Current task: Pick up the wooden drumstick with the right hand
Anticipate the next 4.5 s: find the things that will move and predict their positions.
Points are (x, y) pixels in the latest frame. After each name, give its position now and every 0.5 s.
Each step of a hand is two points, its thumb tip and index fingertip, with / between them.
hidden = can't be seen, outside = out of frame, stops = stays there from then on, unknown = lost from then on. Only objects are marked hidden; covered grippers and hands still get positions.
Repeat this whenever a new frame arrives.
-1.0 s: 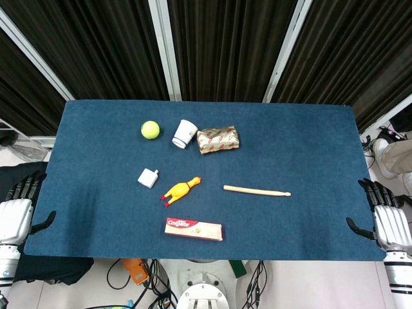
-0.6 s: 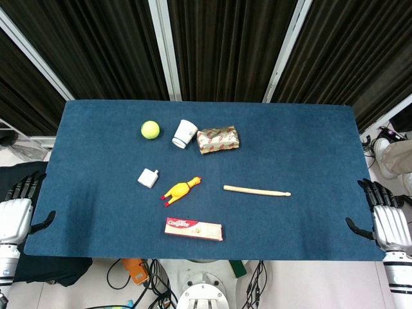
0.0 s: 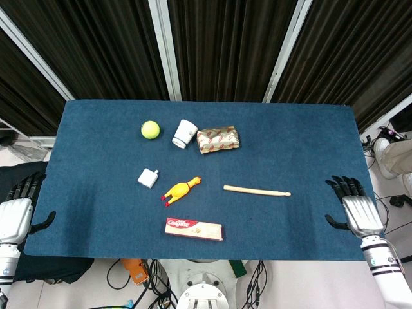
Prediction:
wooden drumstick: (257, 191) (257, 191) (257, 191) (257, 191) (257, 191) (257, 191) (257, 192) (256, 192) (254, 187) (248, 165)
right hand: (326, 216)/(326, 182) (272, 203)/(266, 182) (265, 198)/(263, 183) (256, 196)/(254, 183) (253, 196)/(250, 185) (250, 196)/(247, 186) (247, 195)/(245, 186) (245, 194)/(243, 185) (244, 191)/(241, 182) (238, 167)/(236, 158)

